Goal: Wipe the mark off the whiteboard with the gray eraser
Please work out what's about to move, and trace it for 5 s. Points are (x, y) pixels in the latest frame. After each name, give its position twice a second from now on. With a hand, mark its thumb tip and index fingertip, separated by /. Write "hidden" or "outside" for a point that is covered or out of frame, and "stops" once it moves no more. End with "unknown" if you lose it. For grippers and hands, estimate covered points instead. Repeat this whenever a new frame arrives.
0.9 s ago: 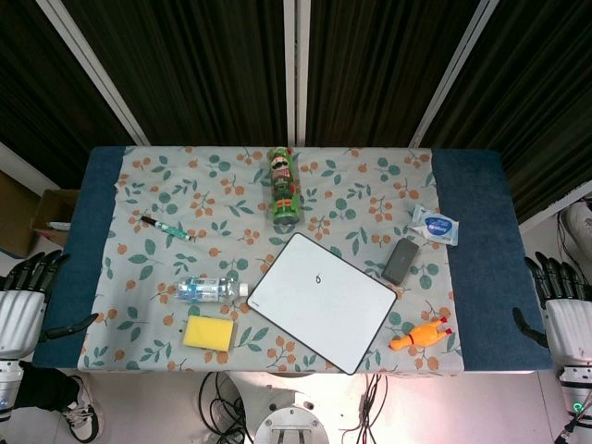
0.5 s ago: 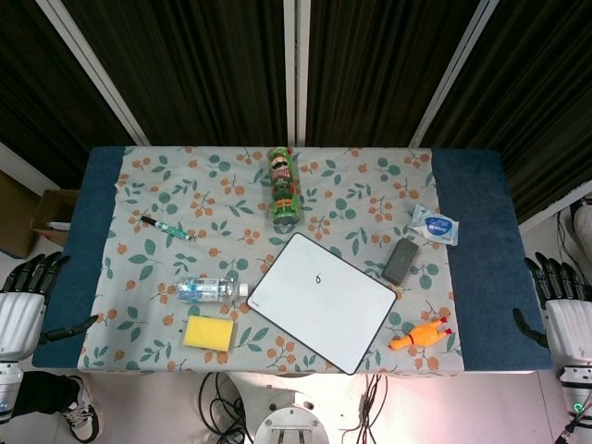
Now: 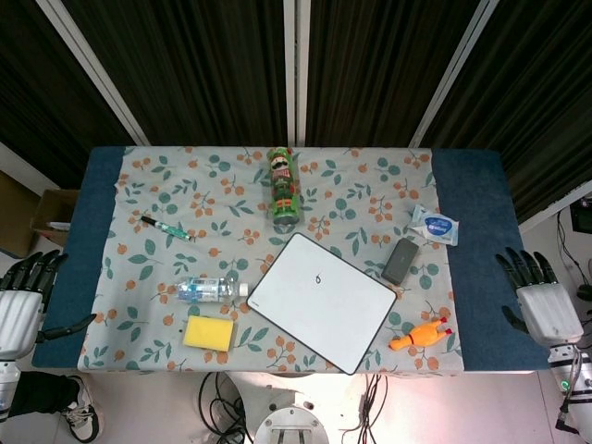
gray eraser: (400, 262) (400, 262) (400, 262) (400, 262) (400, 262) (400, 262) (394, 262) (366, 268) (329, 282) (313, 281) (299, 273)
left robot hand: (95, 315)/(67, 254) (98, 318)/(71, 257) (97, 316)/(70, 256) (94, 316)/(66, 256) (93, 315)/(65, 255) (92, 315)/(64, 255) (91, 315)/(63, 256) (86, 316)/(57, 257) (74, 318)/(45, 259) (71, 317)/(41, 259) (68, 316)/(36, 259)
right robot hand: (504, 307)/(497, 255) (449, 268)/(424, 237) (419, 275)/(387, 243) (406, 278)/(374, 248) (405, 277)/(382, 254) (404, 277)/(385, 256) (398, 277)/(378, 257) (371, 283)/(349, 263) (333, 295)/(308, 279) (318, 294)/(292, 279) (303, 288)/(277, 271)

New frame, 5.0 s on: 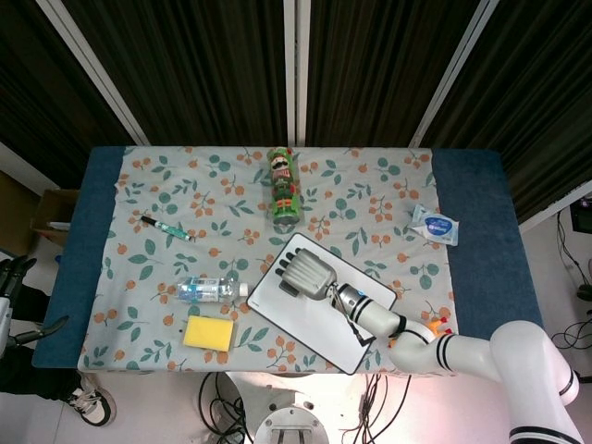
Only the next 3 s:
gray eraser: (299, 273) (328, 286) (331, 283) (306, 267) (353, 253) (407, 255) (407, 258)
left robot hand: (68, 316)/(36, 259) (74, 316)/(44, 258) (76, 314)/(48, 256) (75, 314)/(46, 256) (78, 315)/(49, 258) stops
right robot hand: (303, 288)/(277, 271) (333, 300)/(307, 282) (336, 297)/(310, 278) (311, 282)/(285, 262) (359, 270)/(333, 247) (409, 275)/(389, 247) (410, 285)/(378, 238)

